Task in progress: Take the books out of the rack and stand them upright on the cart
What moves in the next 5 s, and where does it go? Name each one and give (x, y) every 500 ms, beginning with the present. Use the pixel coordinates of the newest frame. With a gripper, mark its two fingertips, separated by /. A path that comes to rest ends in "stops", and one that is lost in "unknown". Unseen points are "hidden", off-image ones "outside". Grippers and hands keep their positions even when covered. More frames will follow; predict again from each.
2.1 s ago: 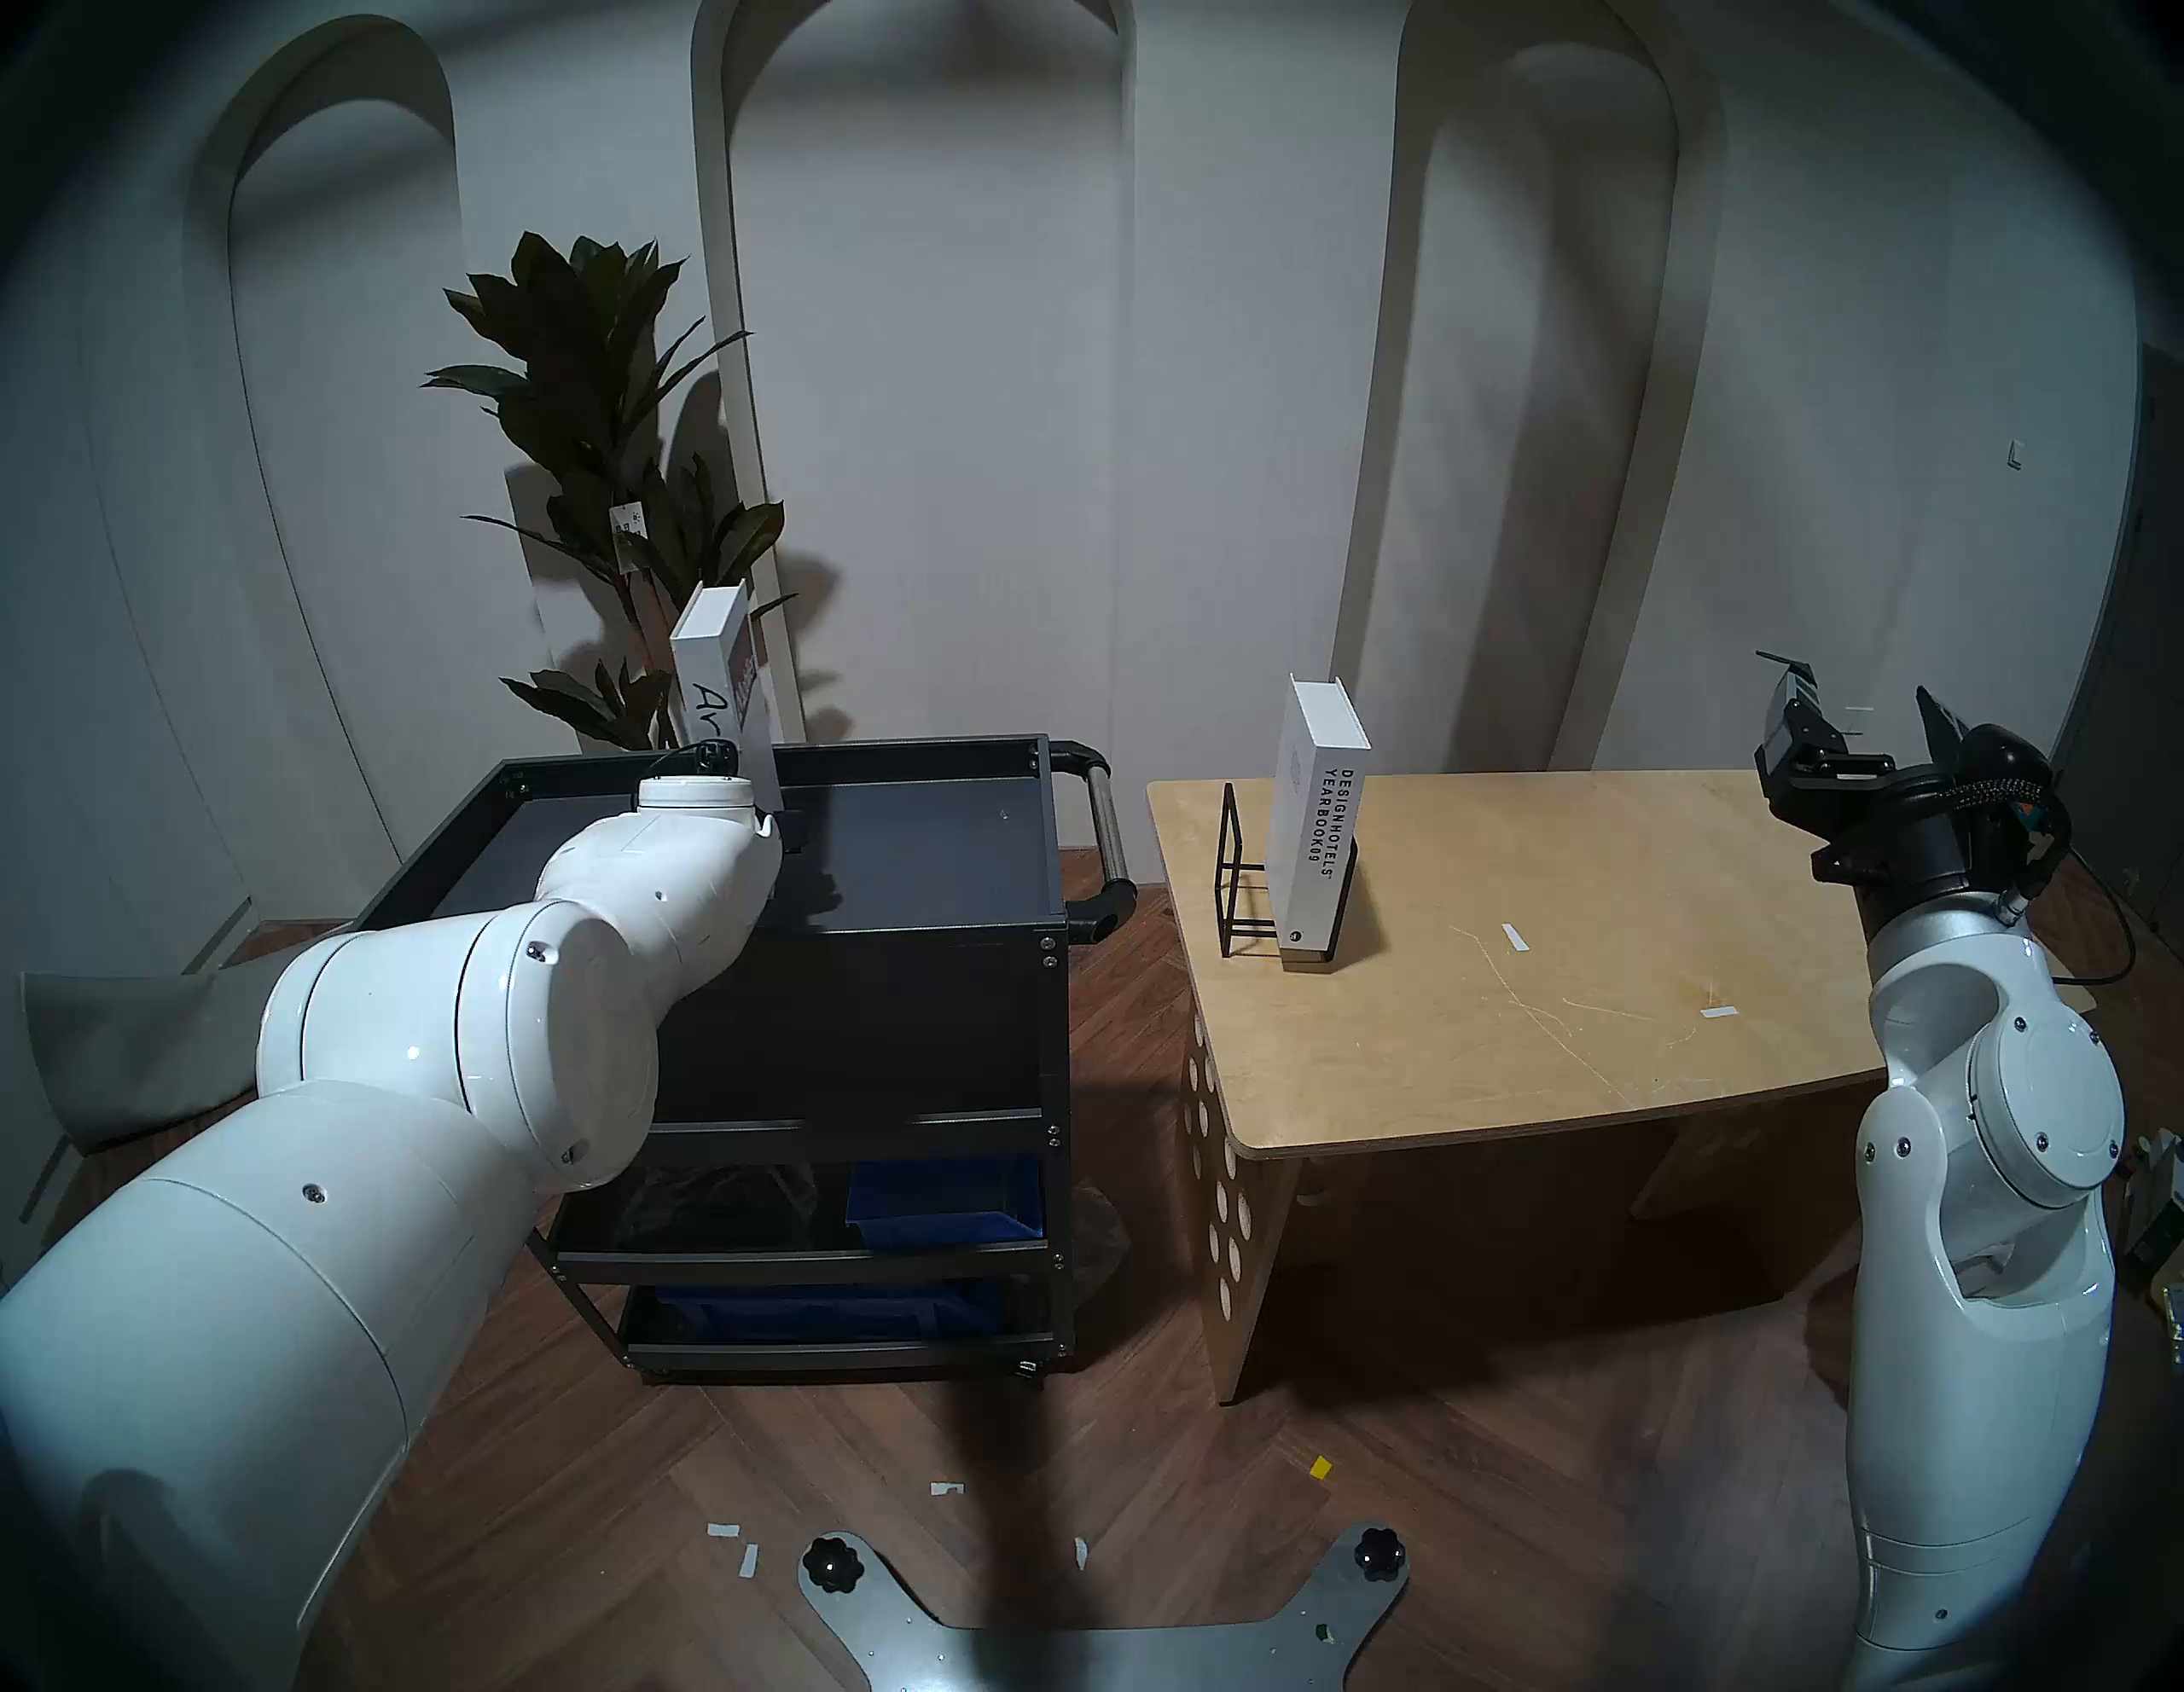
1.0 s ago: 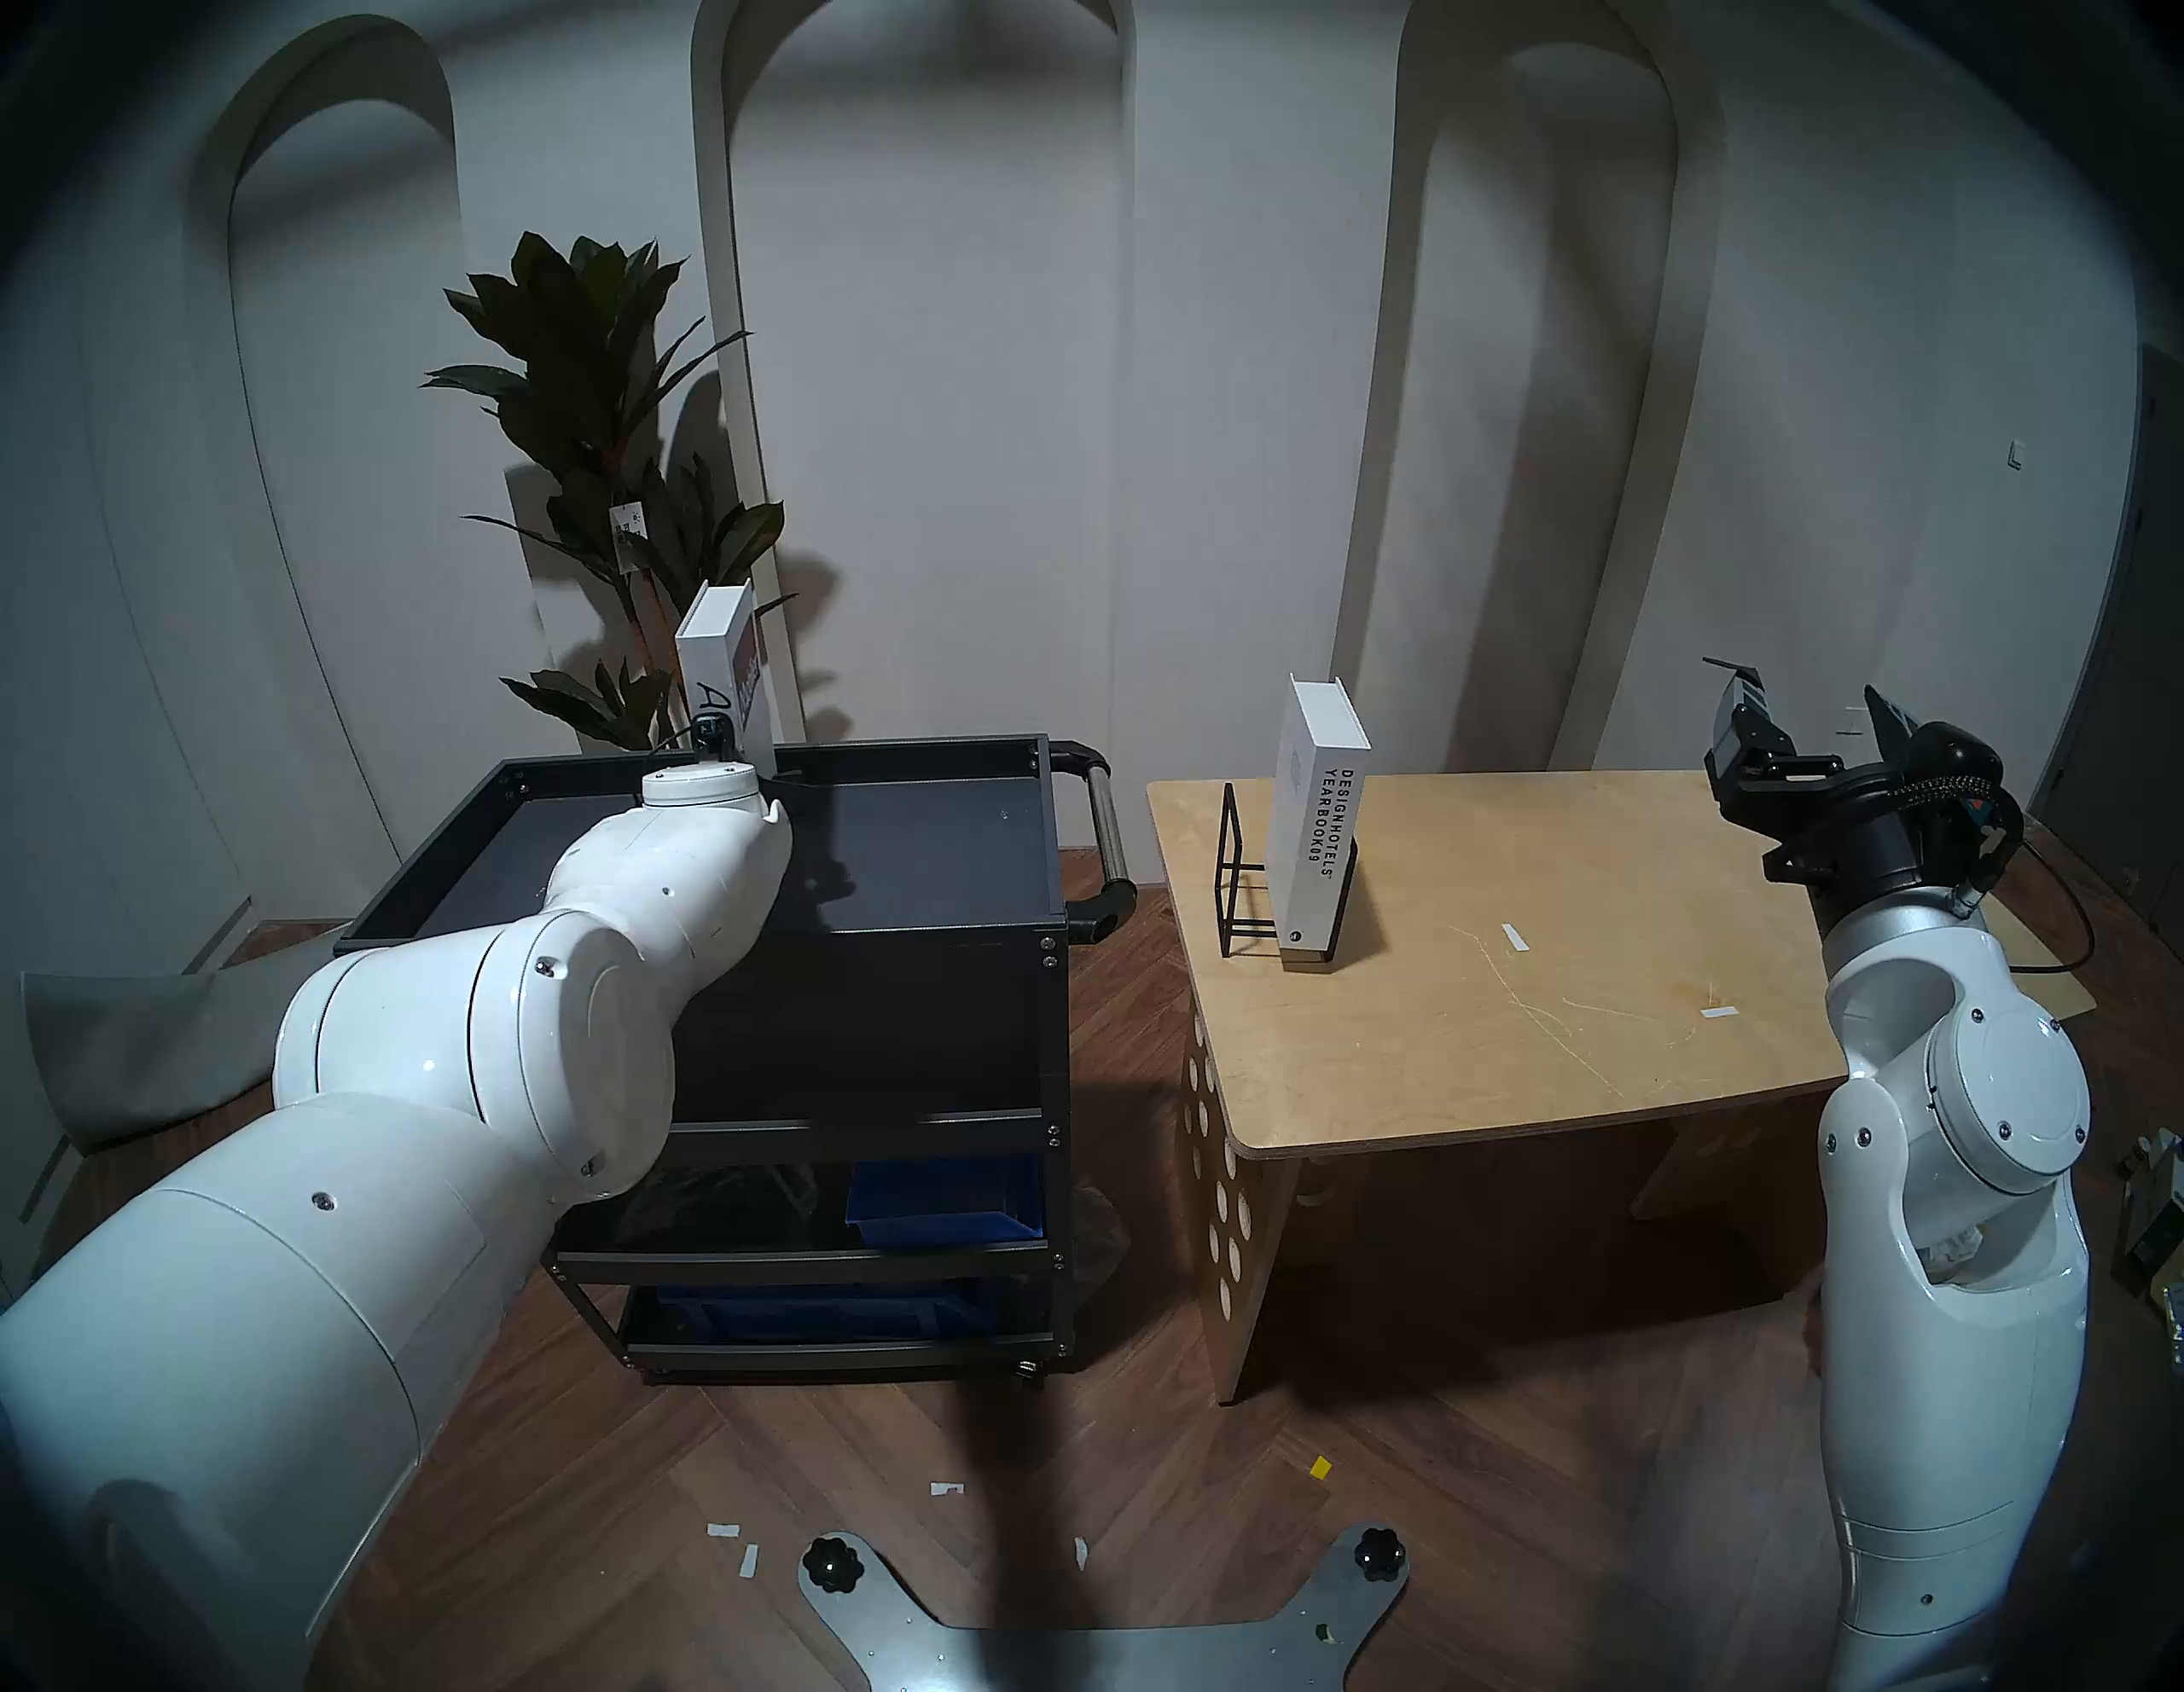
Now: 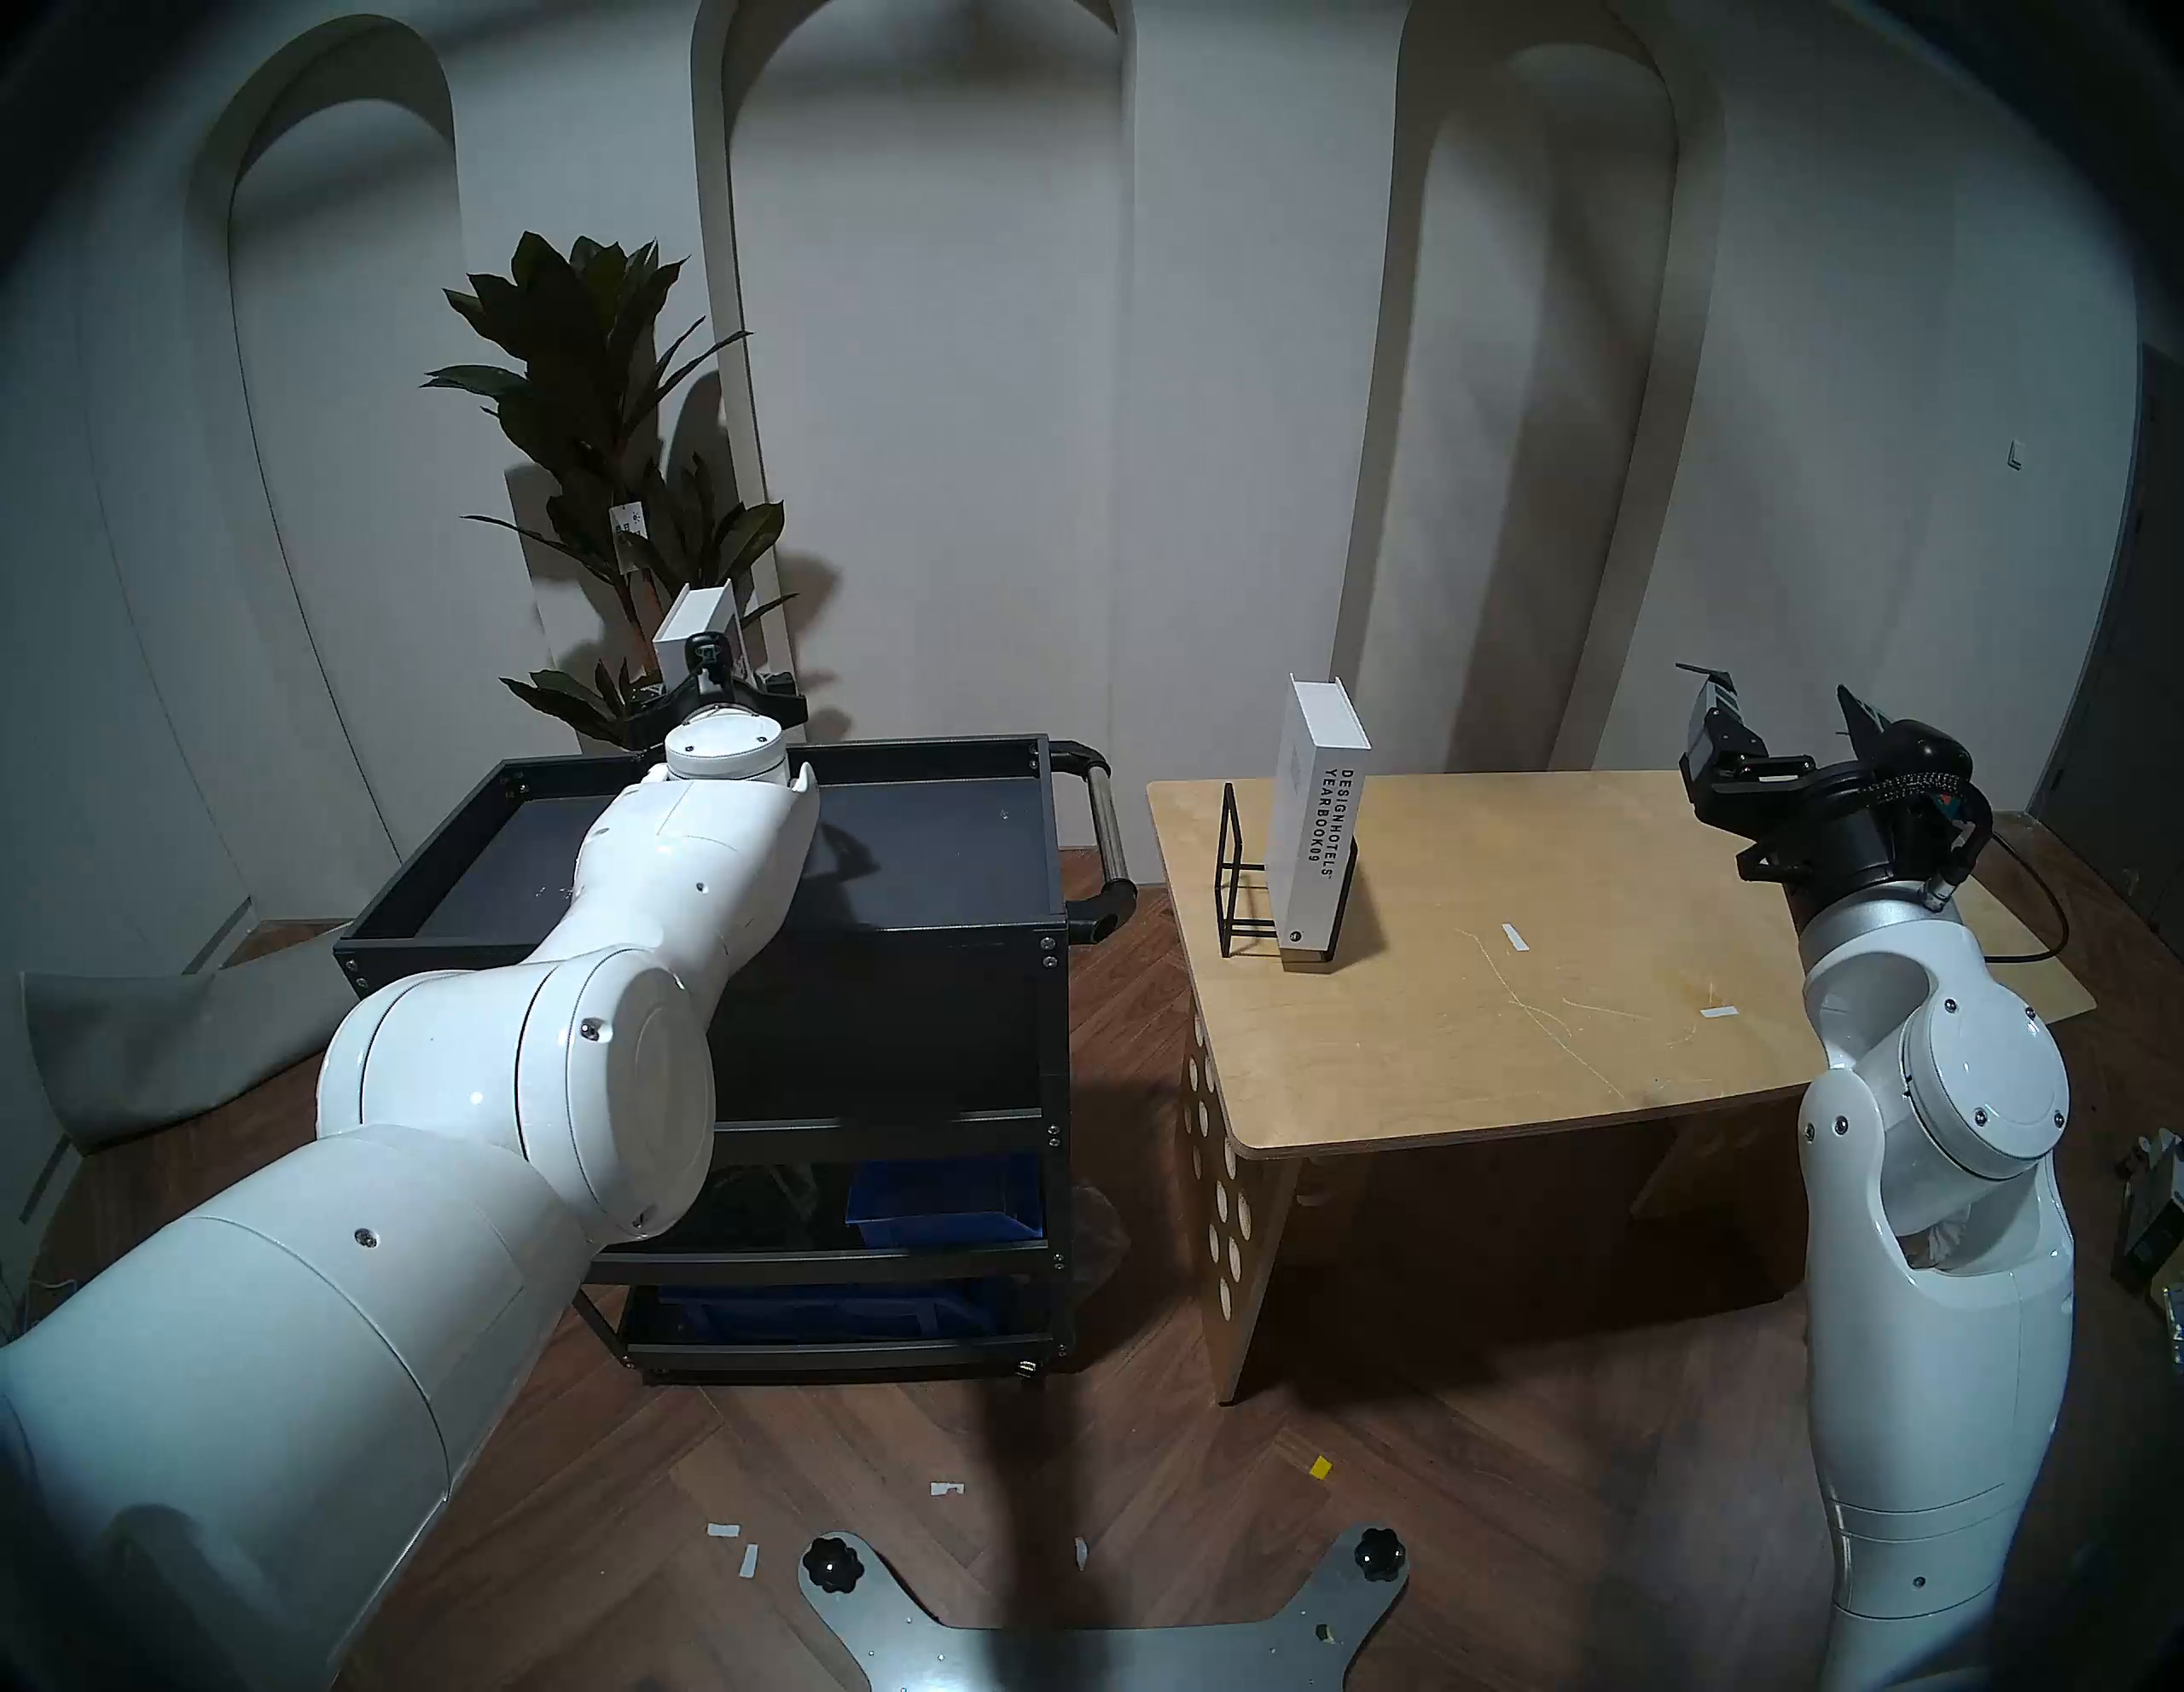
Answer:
robot's left gripper: (670, 678)/(754, 669) (651, 644)/(738, 633) (630, 592)/(721, 576) (608, 559)/(704, 537) (492, 547)/(592, 517) (335, 619)/(440, 589) (344, 709)/(451, 702) (401, 734)/(509, 751) (430, 750)/(536, 783) (479, 760)/(581, 805) (511, 778)/(610, 829)
robot's right gripper: (1842, 698)/(1719, 679) (1833, 704)/(1710, 686) (1821, 711)/(1699, 694) (1801, 721)/(1681, 706) (1748, 739)/(1629, 729) (1664, 789)/(1552, 785) (1556, 846)/(1452, 847) (1458, 834)/(1359, 837) (1423, 809)/(1328, 808) (1404, 793)/(1313, 787) (1371, 780)/(1283, 770)

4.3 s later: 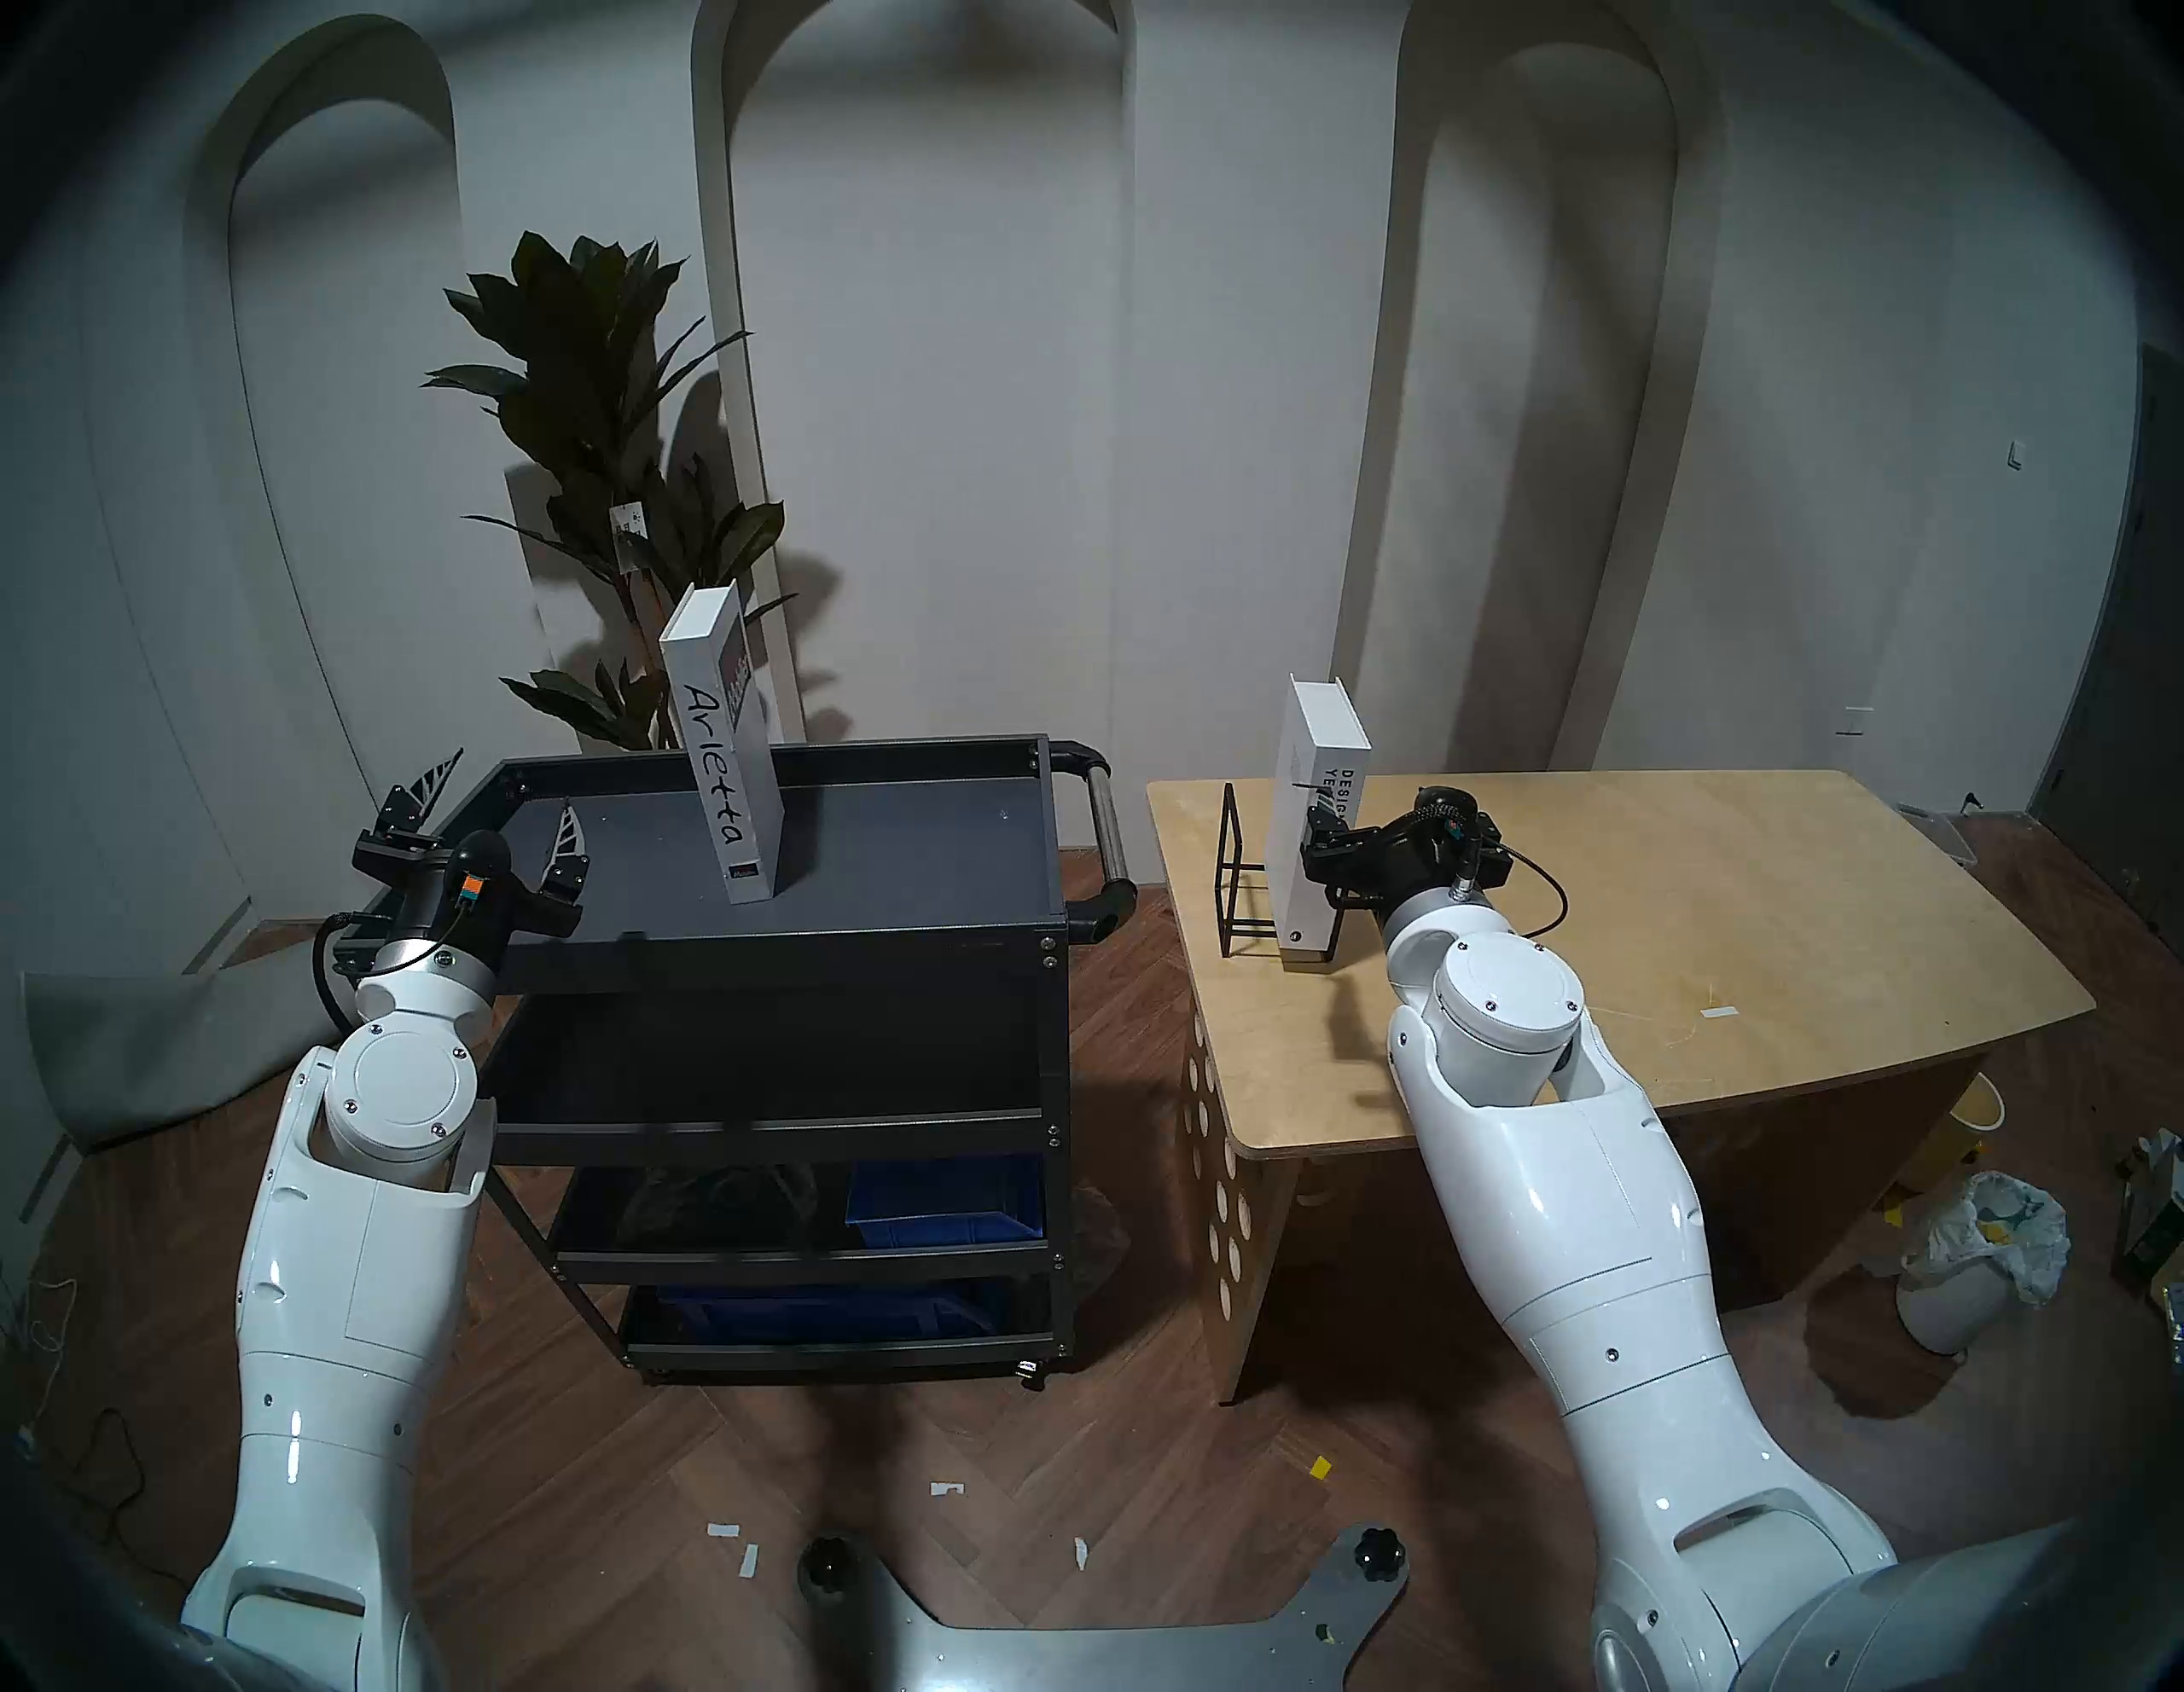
white Design Hotels yearbook: (1317, 815) (1317, 815) (1317, 815) (1318, 808) (1321, 771) (1324, 733) (1364, 585) (1368, 531) (1335, 541) (1295, 576) (1267, 605)
robot's left gripper: (459, 757)/(563, 798) (498, 774)/(598, 823) (534, 787)/(631, 837) (550, 805)/(645, 853) (561, 824)/(653, 870) (534, 762)/(637, 802) (620, 736)/(727, 790) (793, 727)/(899, 806) (938, 735)/(1026, 824) (1008, 725)/(1075, 816) (1067, 716)/(1120, 803)
robot's right gripper: (1414, 797)/(1321, 792) (1382, 787)/(1293, 778) (1361, 768)/(1275, 757) (1357, 737)/(1273, 723) (1342, 721)/(1279, 709) (1377, 656)/(1333, 640) (1450, 516)/(1409, 486) (1479, 462)/(1442, 423) (1438, 498)/(1407, 453) (1417, 556)/(1395, 508) (1391, 588)/(1377, 538)

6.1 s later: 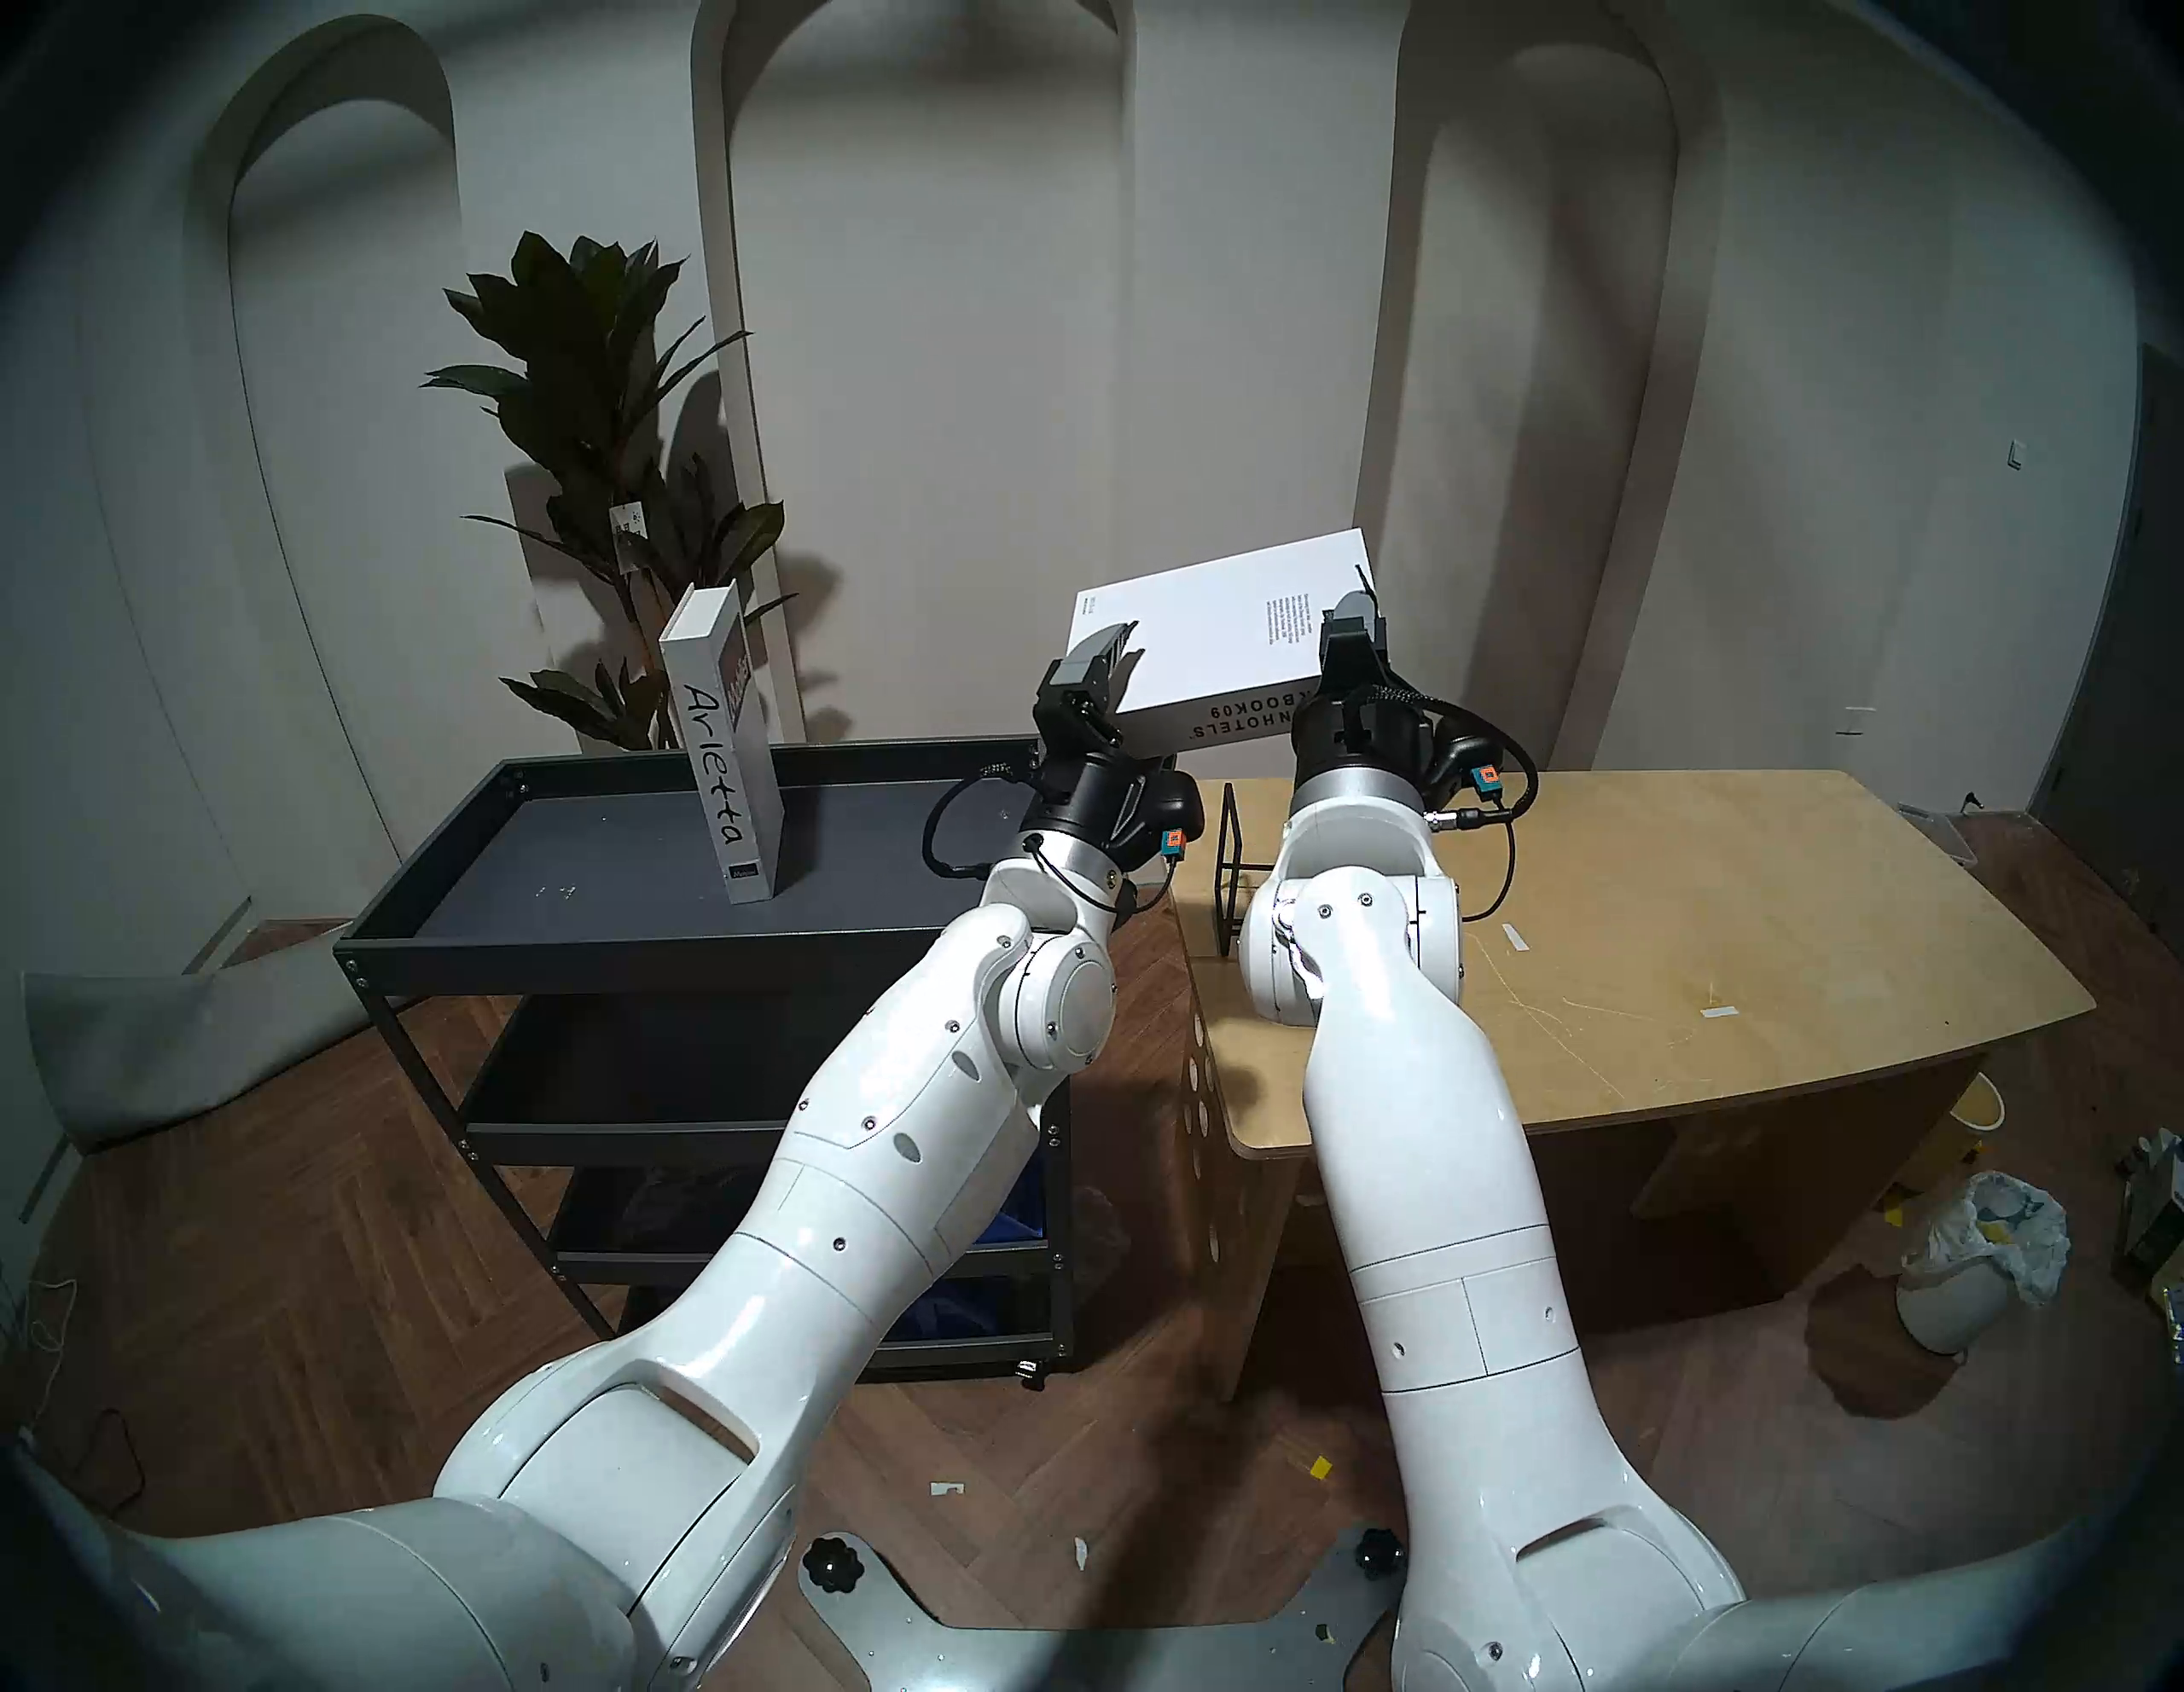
white Design Hotels yearbook: (1222, 645) (1229, 640) (1237, 635) (1225, 629) (1222, 628) (1227, 636) (1218, 629) (1191, 609) (1093, 545) (980, 556) (907, 617)
robot's left gripper: (1131, 622)/(1173, 696) (1144, 624)/(1177, 688) (1140, 608)/(1174, 669) (1159, 584)/(1198, 647) (1167, 590)/(1212, 657) (1174, 599)/(1221, 667) (1182, 606)/(1217, 654) (1136, 605)/(1176, 650) (1032, 563)/(1091, 596) (898, 587)/(963, 594) (904, 670)/(961, 656)
robot's right gripper: (1353, 645)/(1350, 597) (1371, 653)/(1368, 606) (1373, 644)/(1368, 597) (1356, 638)/(1348, 592) (1351, 635)/(1342, 588) (1357, 647)/(1348, 600) (1363, 648)/(1351, 602) (1491, 605)/(1469, 506) (1837, 556)/(1819, 445) (1956, 697)/(1911, 600) (1972, 804)/(1913, 716)

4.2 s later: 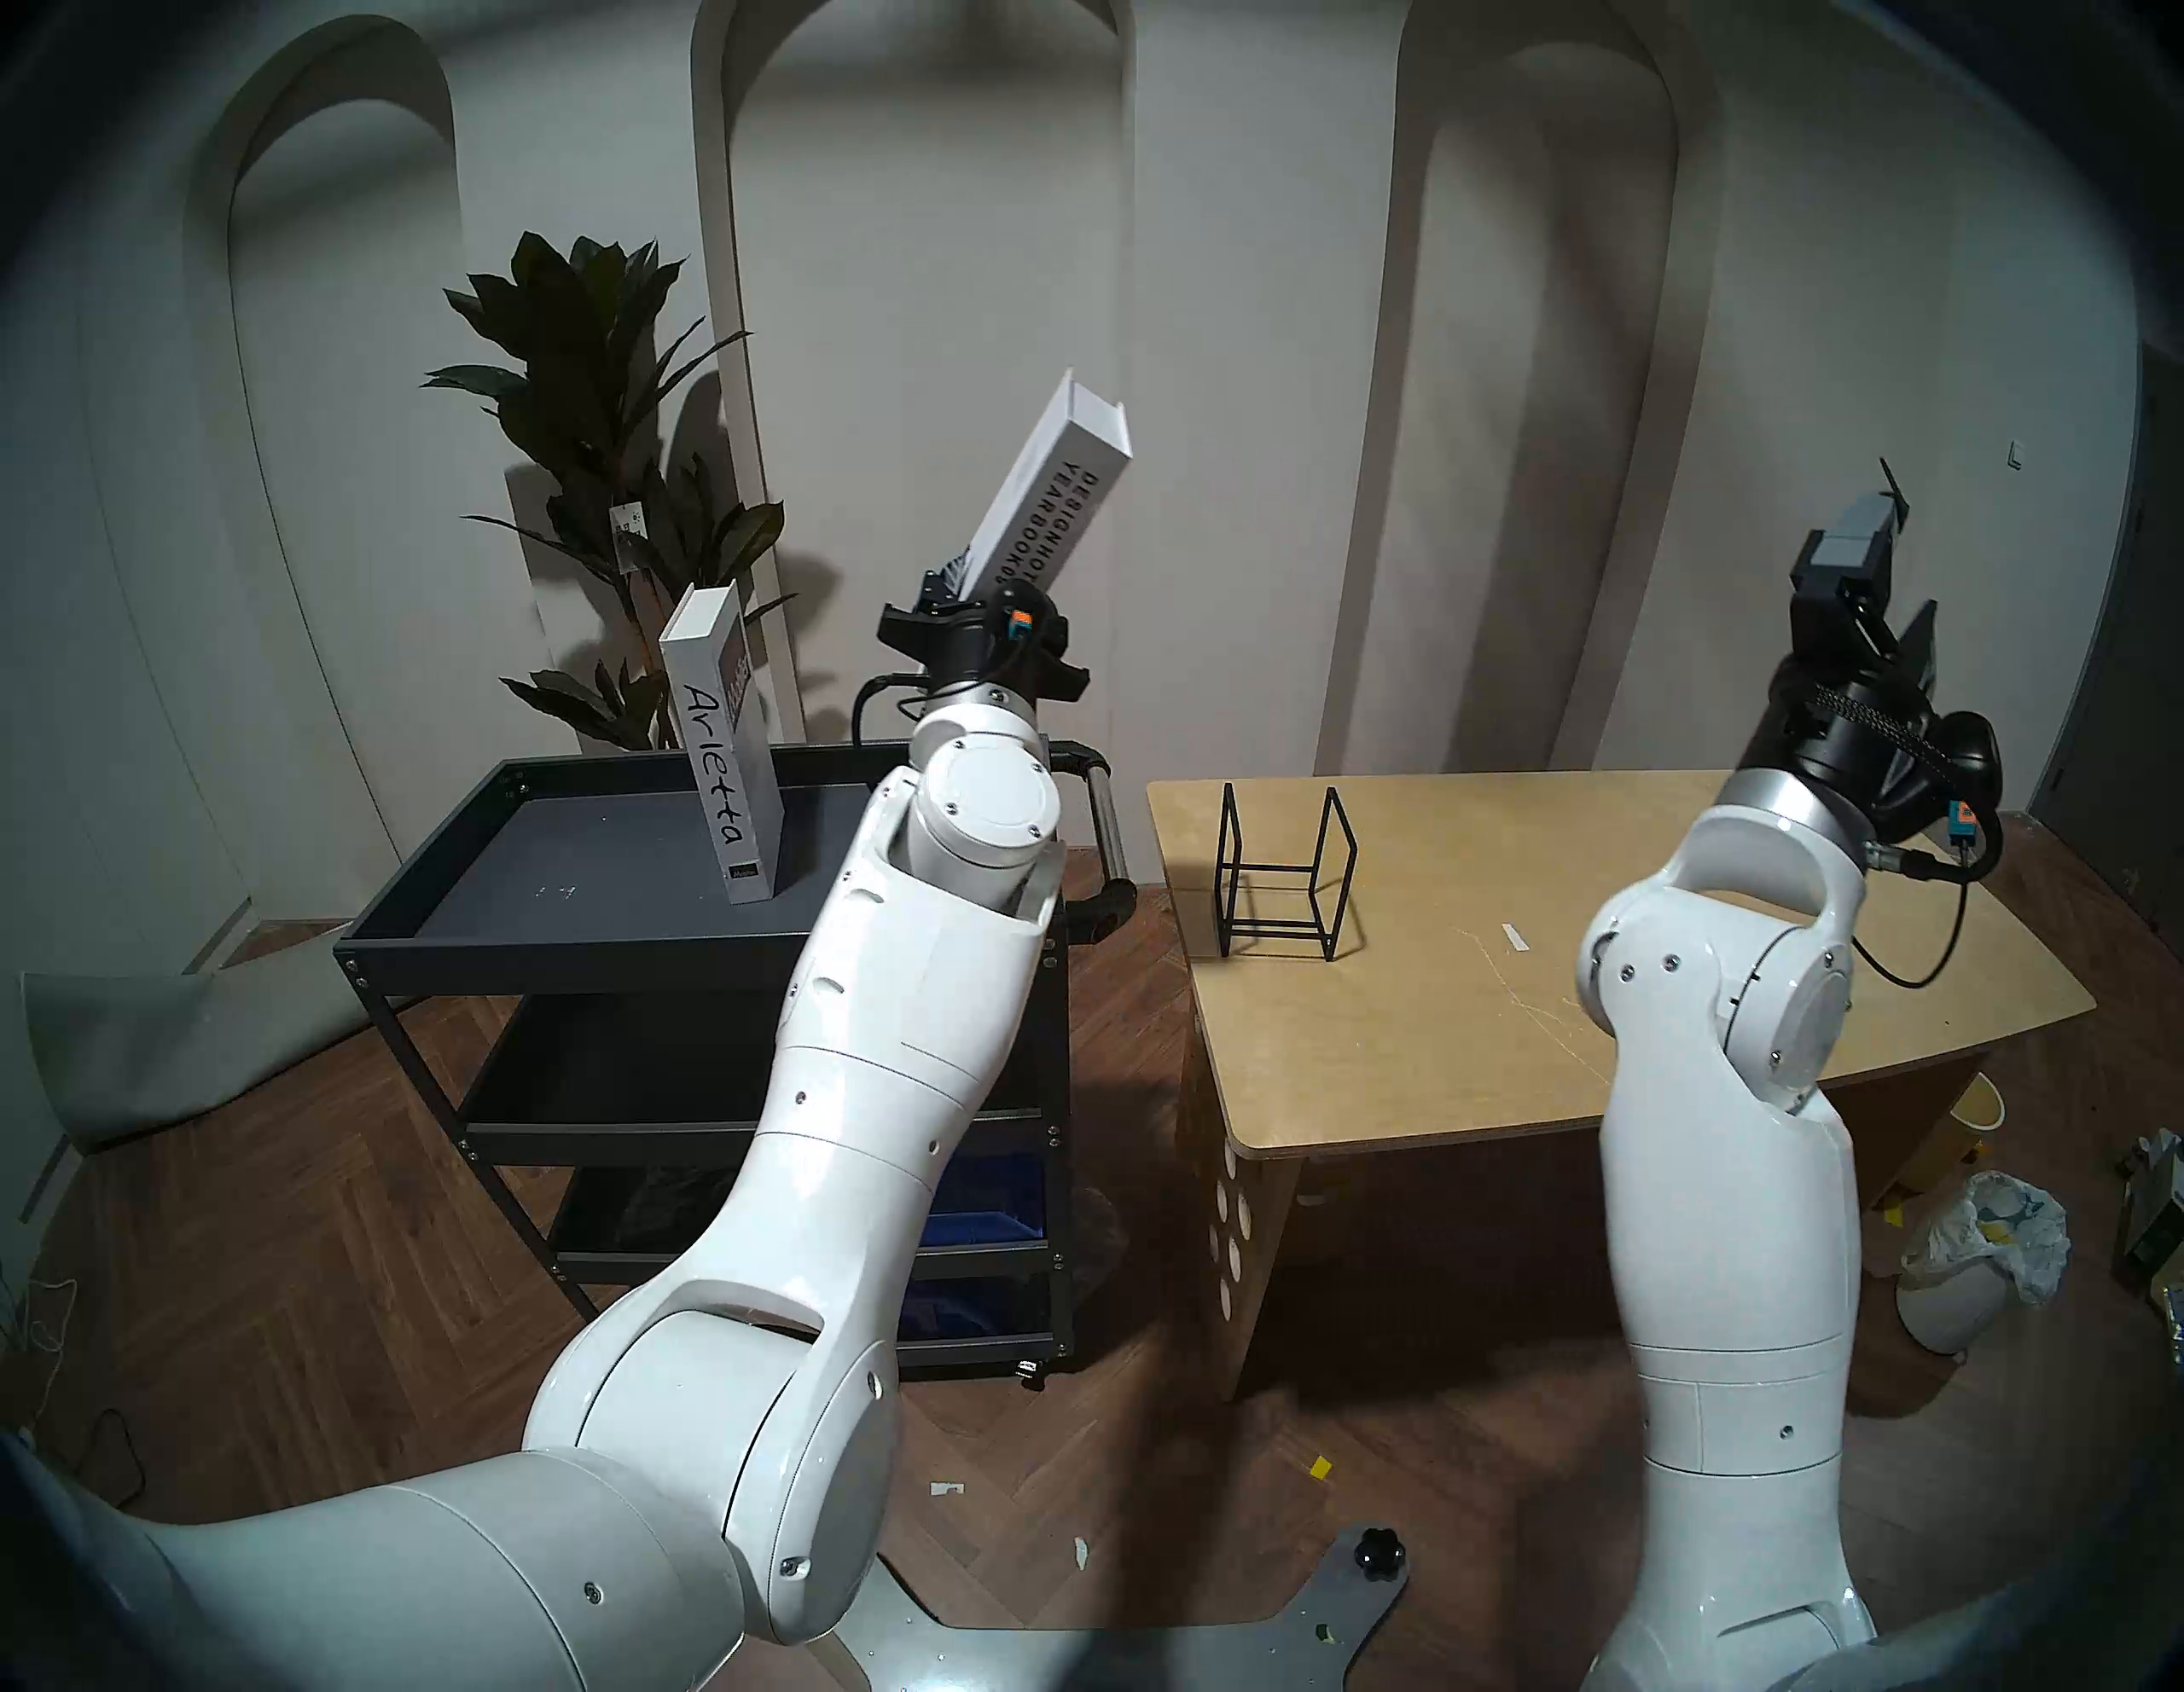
white Design Hotels yearbook: (1034, 515) (944, 583) (906, 630) (904, 663) (901, 696) (904, 711) (908, 722) stops
robot's left gripper: (972, 550)/(1036, 574) (884, 628)/(946, 623) (907, 673)/(966, 663) (889, 717)/(946, 708) (876, 723)/(931, 710) (881, 746)/(935, 736) (881, 747)/(934, 742) (887, 763)/(940, 761) (885, 761)/(937, 760) (881, 760)/(935, 759) (858, 763)/(938, 762)
robot's right gripper: (1922, 599)/(1892, 492) (1954, 750)/(1900, 658) (1991, 827)/(1932, 740) (1987, 860)/(1926, 776) (1973, 878)/(1912, 795) (1968, 886)/(1909, 803) (1972, 887)/(1914, 805) (1977, 888)/(1919, 805) (1977, 886)/(1919, 803) (1971, 882)/(1912, 799) (1960, 877)/(1900, 795)

